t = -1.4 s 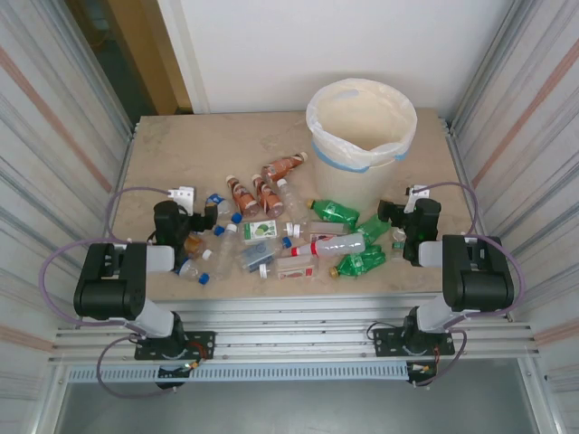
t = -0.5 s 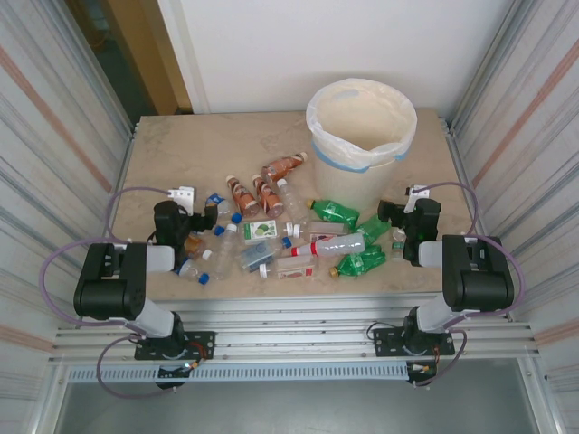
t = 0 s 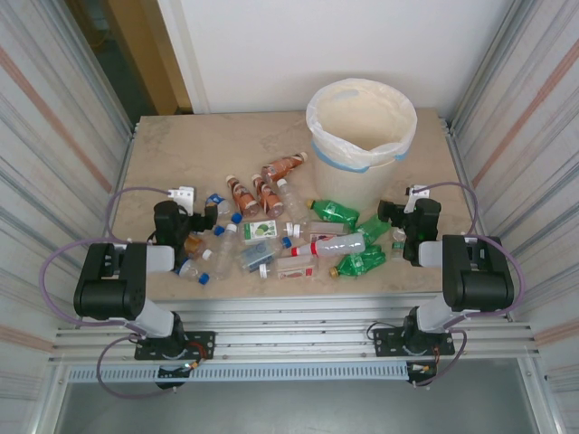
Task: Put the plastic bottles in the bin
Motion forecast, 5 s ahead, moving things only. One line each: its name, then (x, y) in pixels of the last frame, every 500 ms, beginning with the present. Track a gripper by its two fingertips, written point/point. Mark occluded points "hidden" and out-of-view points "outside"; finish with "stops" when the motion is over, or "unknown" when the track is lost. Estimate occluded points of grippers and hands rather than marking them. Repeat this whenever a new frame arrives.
clear Pepsi bottle with blue cap: (185, 267) (185, 267) (185, 267) (185, 267) (185, 267) (183, 266) (180, 266) (180, 256) (186, 229) (194, 202) (207, 180)
robot's left gripper: (182, 201)/(211, 204) (178, 201)/(207, 203) (163, 191)/(195, 190) (146, 226)/(173, 207) (156, 272)/(179, 247) (162, 281)/(184, 258) (168, 277)/(186, 258) (169, 271)/(180, 258) (168, 246)/(178, 233) (192, 200)/(202, 189) (208, 181)/(217, 171)
robot's right gripper: (386, 200)/(415, 203) (388, 201)/(417, 204) (407, 190)/(438, 198) (423, 187)/(453, 202) (424, 192)/(454, 209) (424, 193)/(454, 210) (424, 193)/(454, 210) (418, 181)/(449, 197) (381, 157)/(416, 163) (290, 186)/(314, 181) (234, 206)/(248, 198)

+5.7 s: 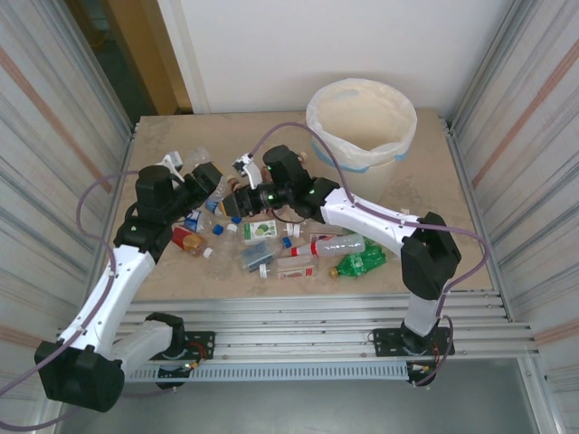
clear Pepsi bottle with blue cap: (210, 177) (213, 175) (247, 138) (330, 86) (351, 91) (349, 113) hidden hidden hidden hidden hidden
robot's left gripper: (211, 180)/(220, 170) (207, 185)/(224, 166) (170, 190)/(192, 173) (157, 203)/(182, 185) (157, 208)/(184, 190) (162, 214)/(190, 195) (164, 235)/(190, 214) (166, 251)/(189, 230) (169, 250)/(191, 229) (174, 252)/(192, 232) (177, 253)/(191, 237)
robot's right gripper: (220, 206)/(227, 202) (222, 203)/(228, 200) (255, 170)/(262, 168) (334, 117)/(343, 116) (351, 119)/(360, 118) (351, 137)/(360, 137) (351, 140)/(367, 138) (354, 129)/(375, 126) (366, 114)/(399, 109) (374, 117)/(413, 112) (363, 127)/(401, 121)

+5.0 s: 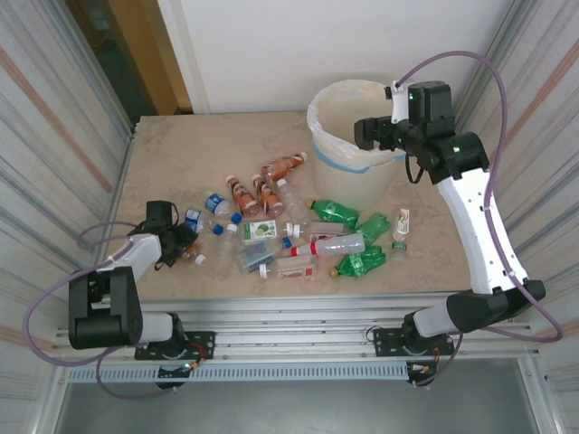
red and gold labelled bottle: (184, 247) (182, 240) (185, 221) (194, 209) (196, 207) (197, 207) (206, 199) (245, 160) (311, 94) (351, 95) (355, 106)
robot's left gripper: (177, 253)/(191, 237) (174, 243)/(186, 229) (180, 221)/(189, 209) (192, 207)/(201, 195) (194, 205)/(201, 194) (195, 205)/(202, 194) (189, 205)/(205, 187) (174, 204)/(195, 192) (177, 207)/(199, 195) stops
robot's right gripper: (363, 127)/(401, 121) (346, 134)/(383, 125) (286, 172)/(316, 155) (227, 221)/(246, 207) (206, 230)/(219, 221) (205, 229)/(212, 226) (214, 223)/(221, 220) (243, 177)/(252, 173) (325, 121)/(335, 117) (358, 118)/(367, 117) (356, 132)/(364, 131)

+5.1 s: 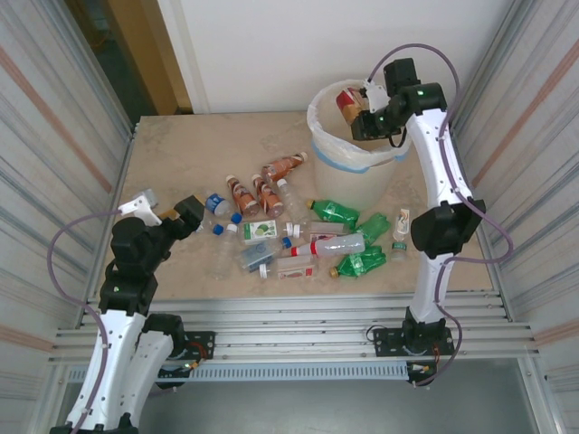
clear unlabelled bottle with white cap: (225, 251) (225, 251) (225, 251) (225, 251) (225, 251) (225, 251) (225, 251) (223, 250) (223, 250) (224, 250) (235, 223)
robot's left gripper: (176, 210)/(199, 198) (179, 211)/(202, 199) (179, 218)/(202, 204) (185, 230)/(207, 214) (204, 249)/(231, 243) (203, 257)/(230, 255) (206, 256)/(232, 254) (207, 257)/(233, 255) (210, 257)/(233, 255) (214, 255)/(232, 255) (221, 236)/(238, 236)
robot's right gripper: (355, 134)/(364, 133) (352, 141)/(363, 139) (351, 139)/(370, 134) (363, 116)/(392, 110) (386, 142)/(426, 140) (392, 150)/(430, 153) (392, 147)/(430, 152) (392, 148)/(430, 154) (391, 148)/(428, 154) (389, 150)/(427, 156) (381, 151)/(418, 155)

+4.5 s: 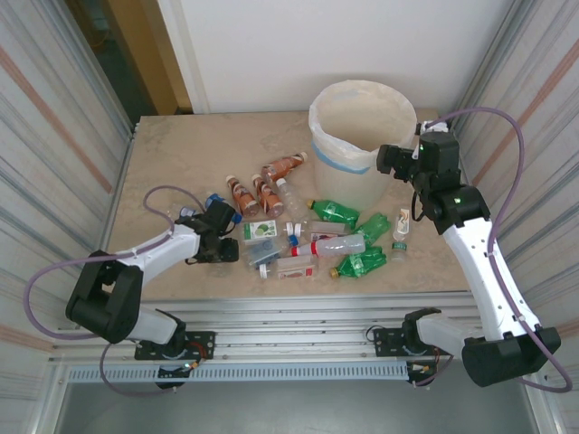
clear unlabelled bottle with white cap: (224, 250) (235, 223) (247, 197) (250, 191) (253, 191) (260, 184) (297, 143) (354, 94) hidden hidden hidden
robot's left gripper: (214, 255)/(232, 255) (221, 237)/(238, 237) (243, 202)/(257, 207) (255, 200)/(266, 207) (254, 199)/(266, 206) (242, 197)/(265, 212) (219, 201)/(246, 214) (206, 205)/(236, 214) (202, 208)/(233, 216) (199, 211)/(230, 216) (195, 215)/(226, 218)
robot's right gripper: (389, 150)/(427, 156) (382, 151)/(419, 155) (301, 159)/(326, 150) (258, 162)/(272, 157) (248, 168)/(253, 167) (250, 163)/(256, 161) (298, 102)/(306, 100) (369, 59)/(379, 60) (360, 92)/(368, 93) (350, 118)/(358, 119) (347, 118)/(363, 120)

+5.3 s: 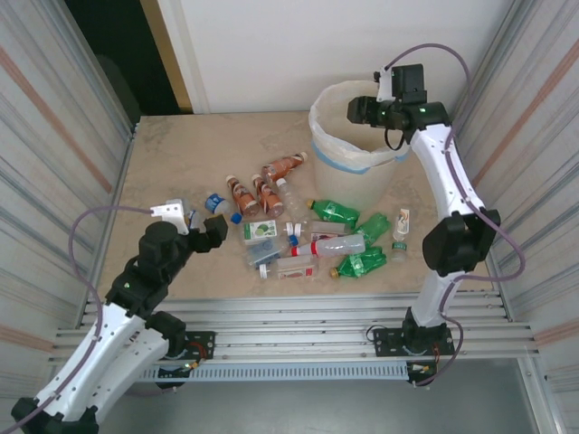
robot's left gripper: (190, 219)/(221, 216) (176, 229)/(202, 212) (172, 233)/(195, 212) (179, 227)/(200, 206) (182, 228)/(201, 210) (183, 230)/(199, 214) (186, 232)/(197, 219) (184, 237)/(199, 220) (184, 234)/(201, 217) (187, 231)/(198, 220) (191, 226)/(200, 215)
robot's right gripper: (353, 110)/(373, 112) (374, 112)/(410, 113) (384, 132)/(420, 135) (384, 135)/(421, 138) (384, 136)/(420, 139) (383, 135)/(419, 138) (374, 137)/(409, 139) (338, 148)/(372, 144) (337, 149)/(370, 144) (331, 150)/(365, 144) (281, 181)/(310, 169)

